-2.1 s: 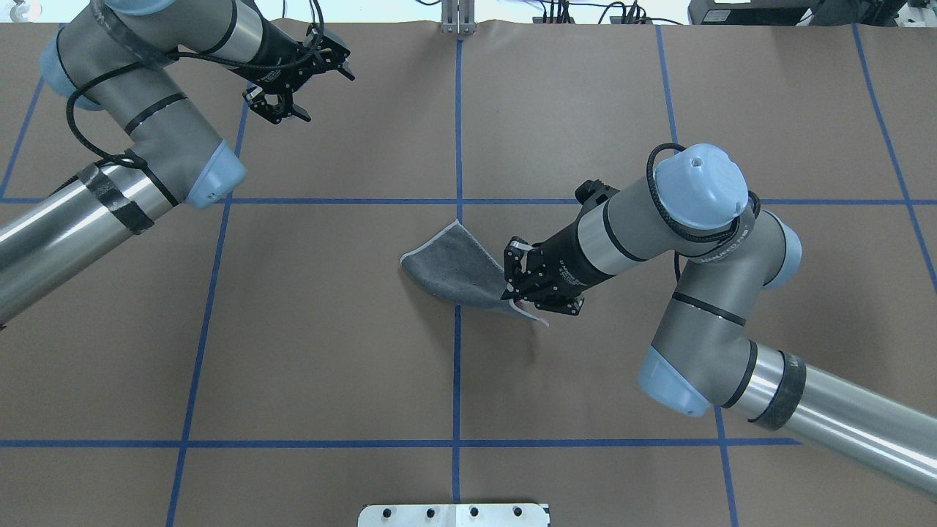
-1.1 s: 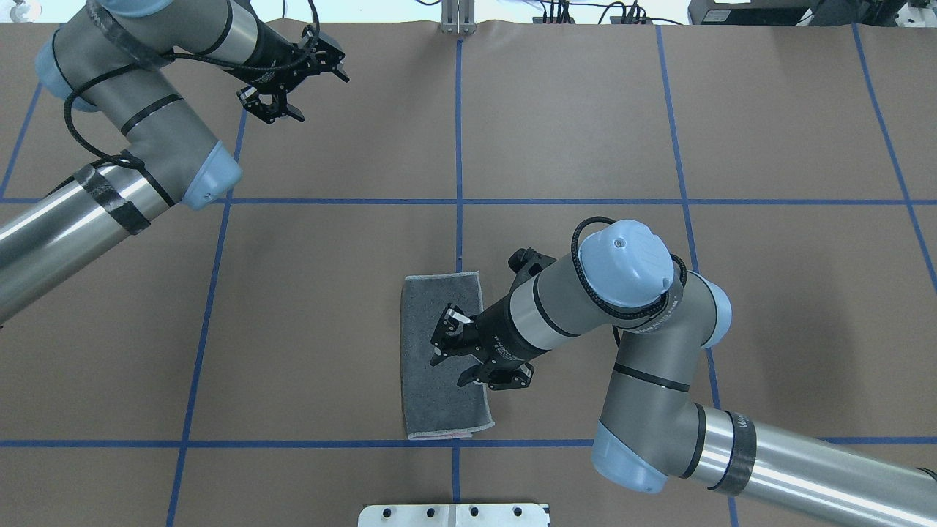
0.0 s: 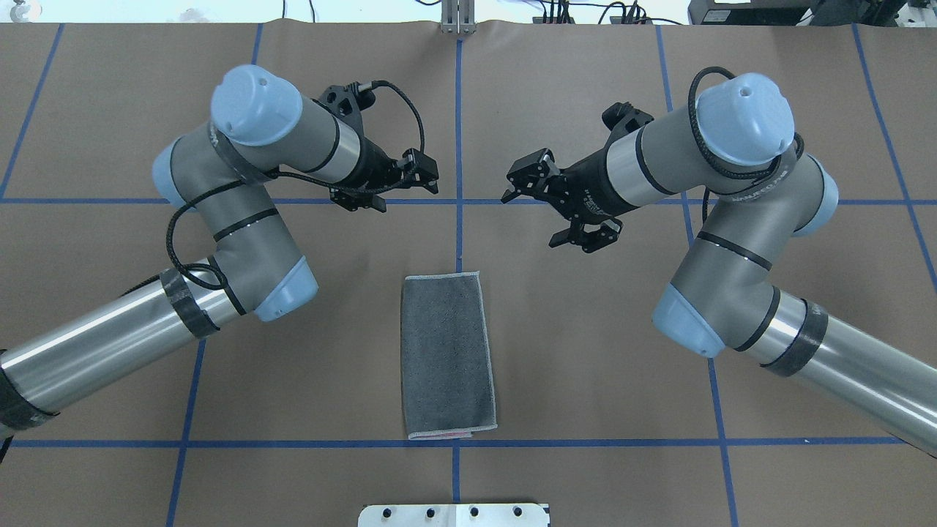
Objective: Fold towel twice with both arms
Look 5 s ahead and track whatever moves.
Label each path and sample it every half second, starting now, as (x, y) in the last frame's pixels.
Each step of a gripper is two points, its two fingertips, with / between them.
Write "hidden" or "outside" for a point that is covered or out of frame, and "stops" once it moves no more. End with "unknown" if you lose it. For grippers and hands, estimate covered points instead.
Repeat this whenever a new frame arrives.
gray and pink towel: (447, 356) (447, 356) (447, 356) (447, 356) (447, 356) (448, 355) (456, 342) (458, 304) (461, 267) (460, 255) (460, 255)
robot's left gripper: (385, 207)/(432, 190) (373, 247)/(419, 245) (383, 263)/(427, 263) (401, 278)/(430, 278) (408, 287)/(431, 288) (429, 287)/(431, 287) (453, 271)/(454, 271) (460, 227)/(461, 227) (458, 193)/(459, 193) (436, 168)/(467, 163) (416, 160)/(466, 146)
robot's right gripper: (506, 200)/(549, 240) (537, 169)/(581, 208) (548, 165)/(592, 203) (554, 164)/(598, 203) (560, 166)/(604, 204) (561, 166)/(605, 205) (566, 170)/(610, 208) (575, 176)/(619, 213) stops

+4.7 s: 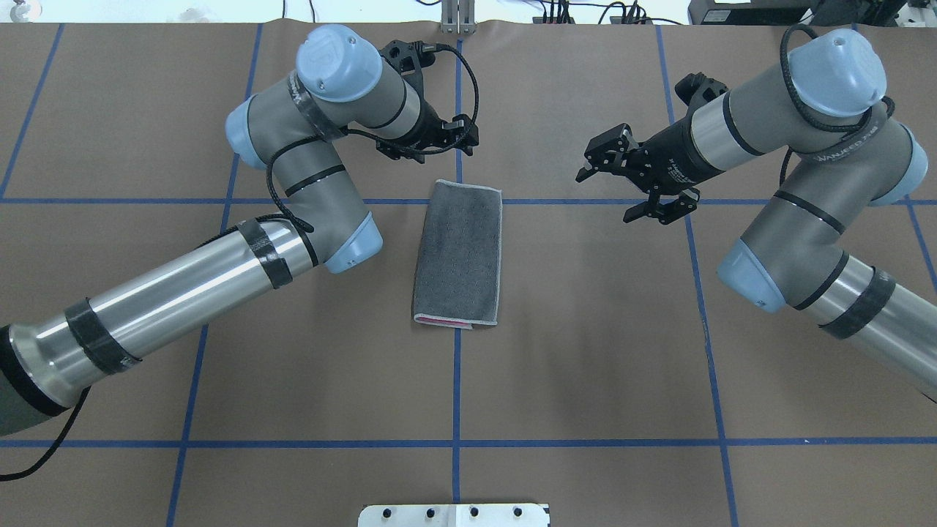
robot's left gripper: (424, 156)/(467, 149) (414, 173)/(462, 151) (398, 212)/(437, 172) (419, 273)/(452, 229) (429, 316)/(464, 271) (421, 336)/(457, 293) (419, 334)/(454, 293) (417, 328)/(451, 290) (421, 324)/(451, 291) (423, 322)/(450, 292) (431, 317)/(447, 299)

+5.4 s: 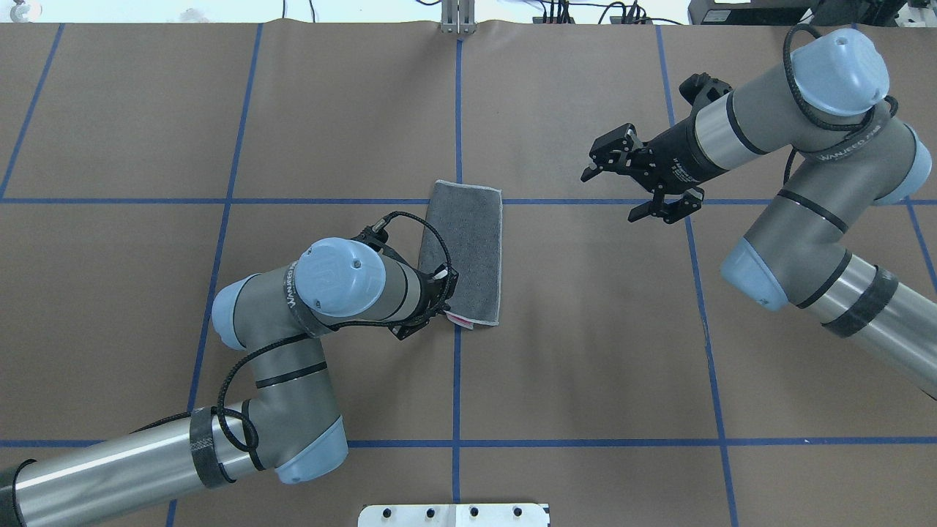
gray and pink towel: (461, 252) (461, 240) (462, 227) (467, 212) (467, 208) (467, 206) (464, 202) (463, 198) stops
robot's left gripper: (444, 308)/(445, 306) (446, 292)/(447, 291) (446, 244)/(446, 243) (465, 198)/(466, 197) (471, 178)/(471, 177) (468, 180)/(468, 179) (466, 174)/(467, 173) (462, 172)/(468, 163) (449, 165)/(477, 121) (400, 147)/(433, 104) (260, 148)/(301, 113)
robot's right gripper: (585, 179)/(628, 216) (586, 180)/(629, 216) (587, 181)/(631, 216) (588, 181)/(631, 216) (589, 180)/(632, 215) (589, 180)/(632, 215) (589, 180)/(632, 215) (590, 181)/(633, 216) (587, 179)/(630, 214) (569, 167)/(613, 201) (512, 140)/(557, 173)

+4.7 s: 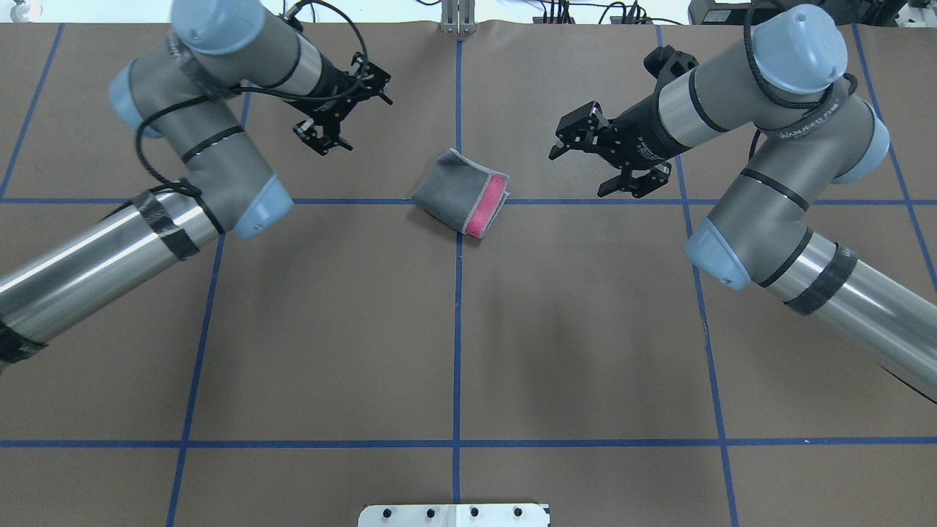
robot's left gripper: (349, 145)/(385, 104) (225, 151)/(267, 119) (206, 147)/(248, 116) stops
robot's right gripper: (552, 156)/(597, 190) (480, 140)/(526, 171) (431, 156)/(475, 182) (435, 160)/(453, 171) (444, 167)/(444, 167) (450, 167)/(450, 167) (446, 159)/(446, 159) (442, 157)/(442, 157) (433, 155)/(433, 155) (419, 158)/(419, 158) (432, 173)/(432, 173)

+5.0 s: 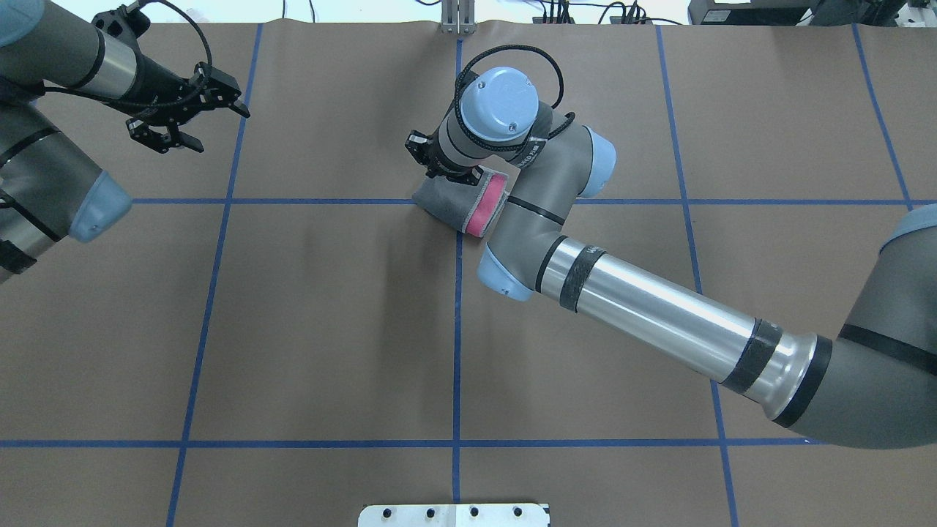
robot's left gripper: (203, 147)/(246, 116) (203, 146)/(246, 115) (198, 141)/(240, 109) (197, 140)/(240, 108) (197, 138)/(240, 106) (127, 130)/(174, 109) outside/(8, 96) outside outside outside outside
robot's right gripper: (431, 172)/(431, 172) (428, 193)/(428, 193) (423, 204)/(423, 204) (413, 185)/(415, 186) (447, 135)/(483, 159) (596, 99)/(649, 119) (767, 89)/(824, 87) (913, 122)/outside outside outside outside

